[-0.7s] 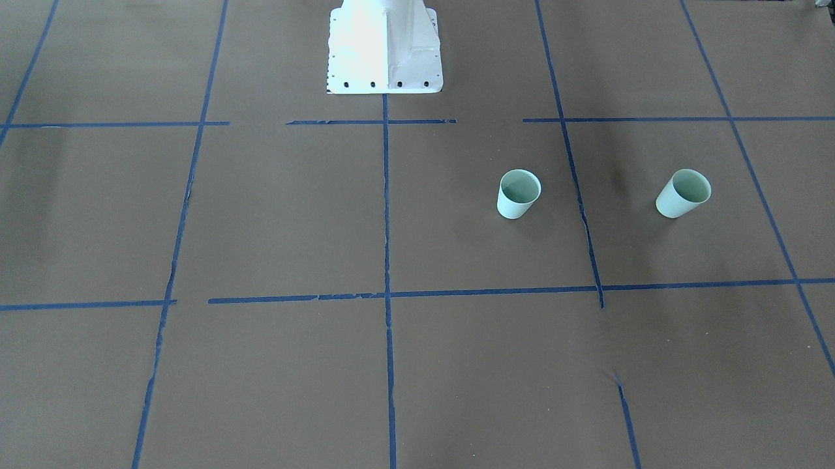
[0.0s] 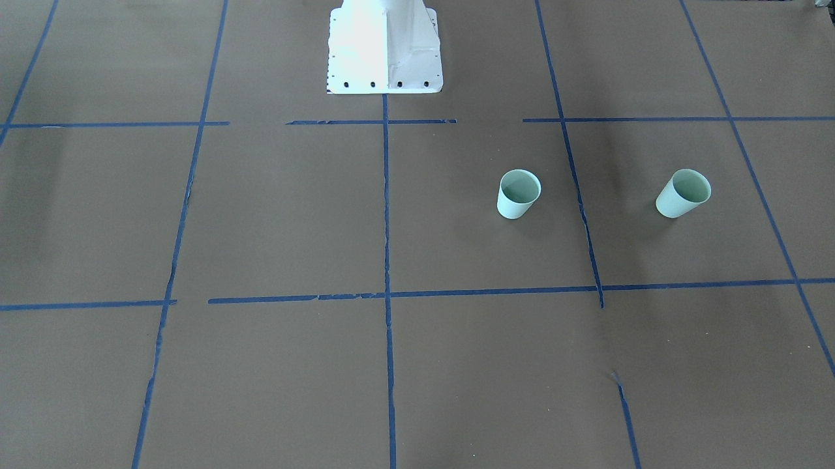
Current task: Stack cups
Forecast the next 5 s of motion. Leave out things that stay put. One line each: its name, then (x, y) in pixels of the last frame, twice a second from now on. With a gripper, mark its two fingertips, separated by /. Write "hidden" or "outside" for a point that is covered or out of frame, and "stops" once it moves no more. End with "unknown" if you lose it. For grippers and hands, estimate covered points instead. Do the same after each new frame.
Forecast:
mint green cup: (682, 193) (682, 193) (682, 193) (682, 193) (682, 193) (682, 190) (682, 175) (665, 163) (611, 160) (556, 157) (535, 161)
robot's left gripper: outside (831, 180)/(782, 179) (761, 191)/(721, 193) (731, 191)/(693, 193) (718, 189)/(680, 191) (707, 191)/(679, 192) (692, 189)/(690, 189) (695, 158)/(694, 158) (626, 152)/(625, 153) (554, 150)/(553, 151) (547, 163)/(545, 163)

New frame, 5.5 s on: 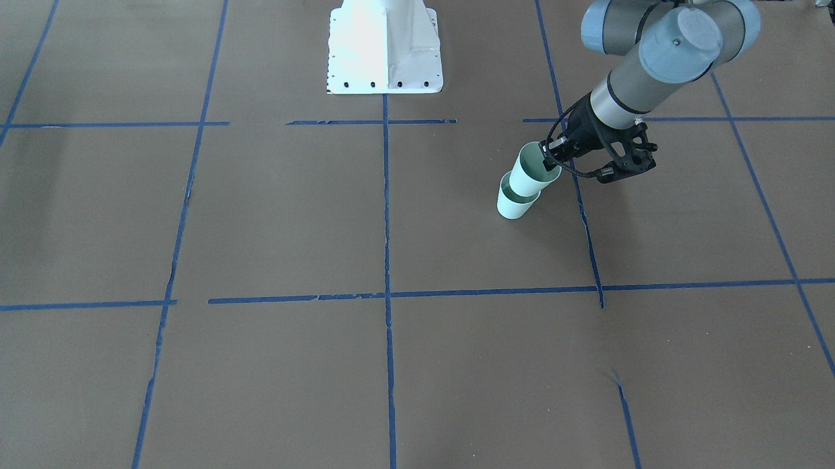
mint green cup: (535, 169) (529, 177) (523, 184) stops
robot's left gripper: (546, 167)/(545, 167) (551, 167)/(535, 171) (569, 162)/(528, 170) (641, 188)/(594, 187) (801, 203)/(749, 197) outside outside outside stops

